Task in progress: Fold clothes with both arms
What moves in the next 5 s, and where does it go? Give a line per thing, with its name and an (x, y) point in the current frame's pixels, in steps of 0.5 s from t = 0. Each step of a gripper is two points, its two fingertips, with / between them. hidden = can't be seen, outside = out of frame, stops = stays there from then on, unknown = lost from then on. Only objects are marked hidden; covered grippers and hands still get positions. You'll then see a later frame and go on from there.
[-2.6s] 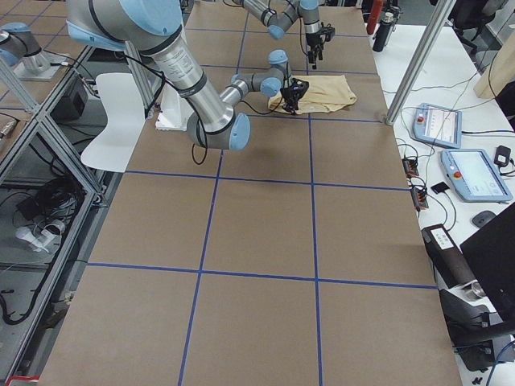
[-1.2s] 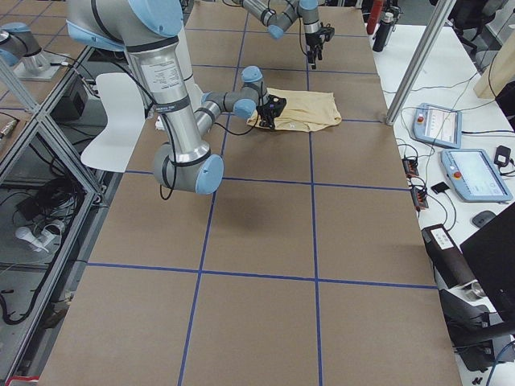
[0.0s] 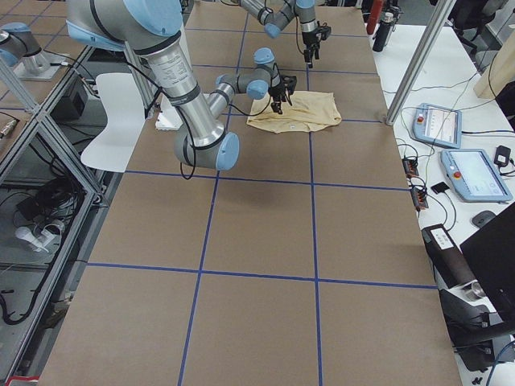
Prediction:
robot's left gripper: (318, 59)/(311, 68) (317, 60)/(311, 68) (317, 60)/(311, 68) (316, 60)/(310, 69) (302, 66)/(298, 73) (268, 79)/(267, 85) (258, 86)/(258, 92) (258, 88)/(258, 93) stops
robot's right gripper: (284, 102)/(281, 114) (282, 108)/(281, 113) (278, 113)/(278, 113) (274, 123)/(274, 123) (282, 118)/(280, 128) (275, 121)/(270, 137) (274, 121)/(268, 137) (273, 121)/(267, 137) (272, 120)/(266, 136) (272, 121)/(266, 137) (267, 119)/(260, 134)

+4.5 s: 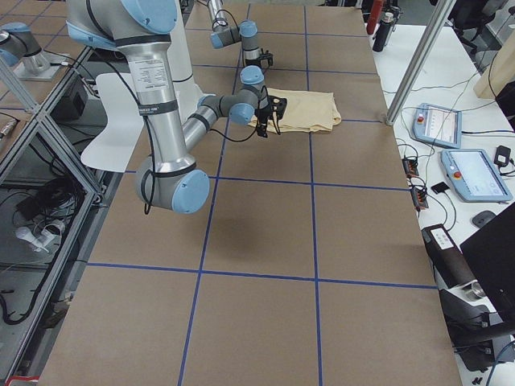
pale yellow shirt: (295, 111) (295, 111) (295, 111) (295, 111) (295, 111) (294, 110) (293, 110) (292, 109) (278, 107) (256, 105) (260, 107)
robot's left gripper: (259, 91)/(259, 94) (259, 92)/(259, 92) (259, 92)/(259, 92) (259, 92)/(259, 92) (259, 92)/(259, 92) (259, 92)/(259, 92) (259, 92)/(259, 92) (258, 91)/(258, 91) (248, 79)/(248, 79) (233, 57)/(233, 57) (259, 74)/(259, 74)
robot's right gripper: (272, 121)/(266, 137) (267, 119)/(260, 134) (264, 116)/(255, 125) (262, 114)/(254, 122) (258, 117)/(250, 125) (256, 120)/(249, 126) (254, 121)/(251, 124) (253, 118)/(253, 119) (244, 106)/(244, 106) (230, 94)/(230, 94) (251, 101)/(251, 101)

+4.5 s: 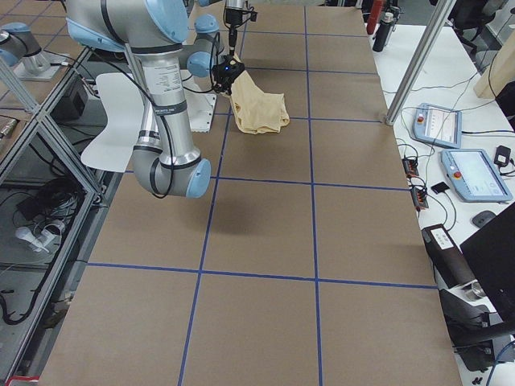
pale yellow shirt: (256, 105) (261, 107) (265, 110) (268, 110) stops
robot's left gripper: (233, 57)/(233, 57) (259, 74)/(259, 75) (278, 80)/(278, 81) (285, 84)/(285, 84) (293, 82)/(293, 85) (293, 64)/(290, 71) (295, 40)/(288, 47) (301, 3)/(292, 11) outside outside outside
robot's right gripper: (230, 94)/(230, 94) (252, 101)/(252, 102) (271, 107)/(271, 107) (282, 107)/(282, 107) (289, 109)/(285, 115) (298, 105)/(289, 119) (298, 125)/(294, 141) (287, 175)/(289, 196) (251, 223)/(254, 249) (246, 227)/(247, 254) (246, 229)/(246, 256)

